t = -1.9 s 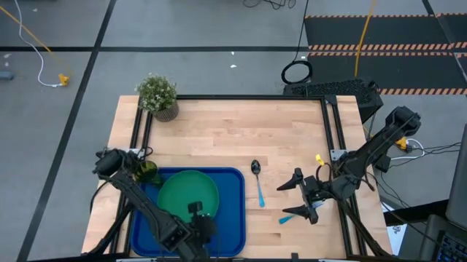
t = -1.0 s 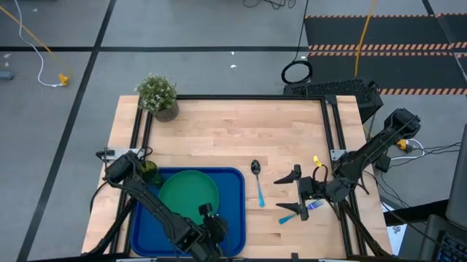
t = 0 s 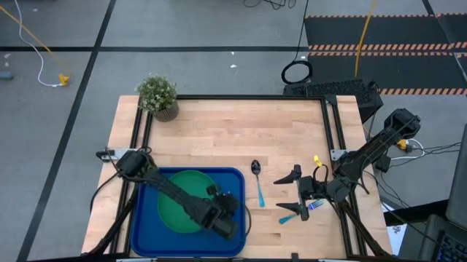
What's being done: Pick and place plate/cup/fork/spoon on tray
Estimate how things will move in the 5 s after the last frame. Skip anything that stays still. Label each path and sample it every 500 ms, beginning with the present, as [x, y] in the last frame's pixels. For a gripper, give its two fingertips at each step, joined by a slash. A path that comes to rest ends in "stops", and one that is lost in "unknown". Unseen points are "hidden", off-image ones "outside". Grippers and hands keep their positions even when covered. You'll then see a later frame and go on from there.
iridescent fork with blue handle: [302, 212] [302, 212] [302, 212] [302, 212] [302, 212] [302, 212] [302, 211] [302, 211] [300, 210] [293, 208] [286, 206]
left gripper: [215, 196]/[223, 199] [213, 199]/[221, 203] [212, 202]/[220, 206] [214, 205]/[222, 209] [221, 205]/[230, 209] [220, 206]/[229, 211] [222, 206]/[230, 212] [224, 205]/[233, 211] [226, 204]/[235, 211] [227, 203]/[236, 210] [231, 202]/[240, 210]
right gripper: [274, 183]/[276, 205] [274, 183]/[276, 205] [274, 183]/[276, 205] [274, 183]/[276, 205] [282, 201]/[286, 221] [293, 210]/[299, 226] [299, 209]/[304, 219] [301, 208]/[305, 215] [301, 207]/[304, 211] [294, 206]/[297, 209] [288, 203]/[290, 206]

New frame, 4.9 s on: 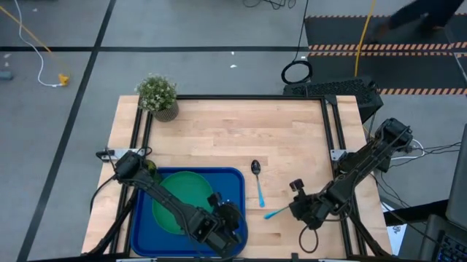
iridescent fork with blue handle: [287, 207] [282, 202] [277, 198] [276, 194] [274, 193] [275, 192] [275, 192] [276, 192] [277, 195] [279, 192] [275, 181]
left gripper: [228, 202]/[238, 210] [239, 201]/[248, 212] [250, 200]/[259, 214] [259, 200]/[268, 212] [257, 202]/[266, 211] [257, 203]/[264, 210] [257, 205]/[261, 208] [257, 206]/[260, 207] [257, 205]/[260, 207] [258, 199]/[260, 201] [254, 190]/[256, 192]
right gripper: [289, 205]/[291, 207] [284, 199]/[286, 202] [279, 194]/[280, 196] [277, 189]/[279, 191] [274, 188]/[276, 191] [275, 188]/[276, 190] [275, 188]/[276, 190] [275, 188]/[276, 191] [275, 190]/[276, 196] [283, 192]/[283, 201] [282, 195]/[283, 206]

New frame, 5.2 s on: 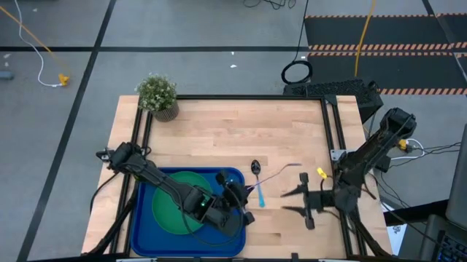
iridescent fork with blue handle: [273, 176] [281, 183] [289, 191] [292, 194] [291, 191] [291, 180] [284, 174] [273, 175] [267, 175] stops
left gripper: [252, 186]/[254, 188] [259, 193]/[260, 195] [265, 200]/[266, 202] [267, 201]/[269, 203] [267, 199]/[269, 203] [260, 196]/[265, 205] [259, 187]/[266, 198] [264, 178]/[271, 188] [266, 173]/[273, 182] [264, 168]/[271, 177] [264, 165]/[270, 172]
right gripper: [280, 196]/[282, 207] [287, 182]/[288, 193] [297, 180]/[298, 193] [305, 179]/[306, 194] [305, 179]/[306, 186] [300, 172]/[301, 174] [293, 166]/[293, 168] [284, 165]/[283, 168] [277, 163]/[276, 166] [277, 162]/[276, 164] [278, 160]/[277, 162]

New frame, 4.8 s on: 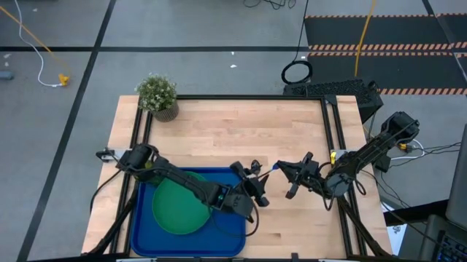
iridescent fork with blue handle: [265, 174] [264, 170] [264, 170] [263, 172] [258, 180] [244, 199] [234, 206] [224, 213] [222, 216] stops
left gripper: [262, 166]/[269, 175] [266, 163]/[270, 168] [267, 162]/[271, 167] [267, 168]/[270, 170] [262, 176]/[264, 178] [246, 195]/[249, 197] [235, 202]/[238, 203] [223, 208]/[226, 208] [221, 211]/[225, 211] stops
right gripper: [278, 161]/[277, 163] [278, 159]/[277, 161] [278, 159]/[277, 161] [277, 160]/[276, 163] [279, 161]/[277, 169] [283, 163]/[279, 174] [285, 164]/[280, 175] stops

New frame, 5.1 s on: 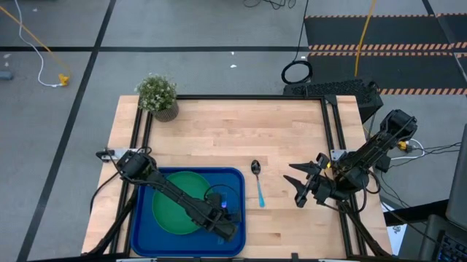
left gripper: [221, 212]/[225, 212] [220, 207]/[227, 207] [221, 201]/[229, 202] [222, 199]/[230, 200] [223, 198]/[231, 199] [223, 199]/[231, 200] [225, 207]/[233, 208] [222, 215]/[230, 217] [231, 217]/[238, 220] [234, 223]/[241, 227] [225, 231]/[232, 234]

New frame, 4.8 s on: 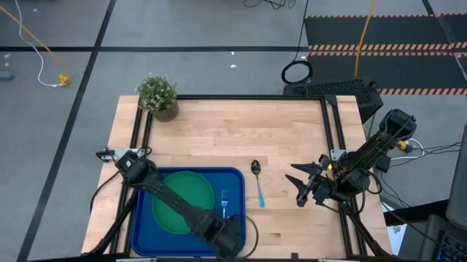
iridescent fork with blue handle: [223, 216] [223, 215] [223, 214] [224, 212] [225, 208] [226, 205] [226, 204] [224, 204] [222, 204] [219, 206] [217, 208]
left gripper: [226, 232]/[233, 236] [223, 229]/[231, 232] [220, 226]/[228, 229] [219, 220]/[227, 222] [221, 209]/[227, 210] [224, 198]/[228, 199] [224, 196]/[228, 196] [222, 196]/[227, 197] [219, 199]/[224, 200] [217, 203]/[222, 204] [215, 208]/[220, 209]

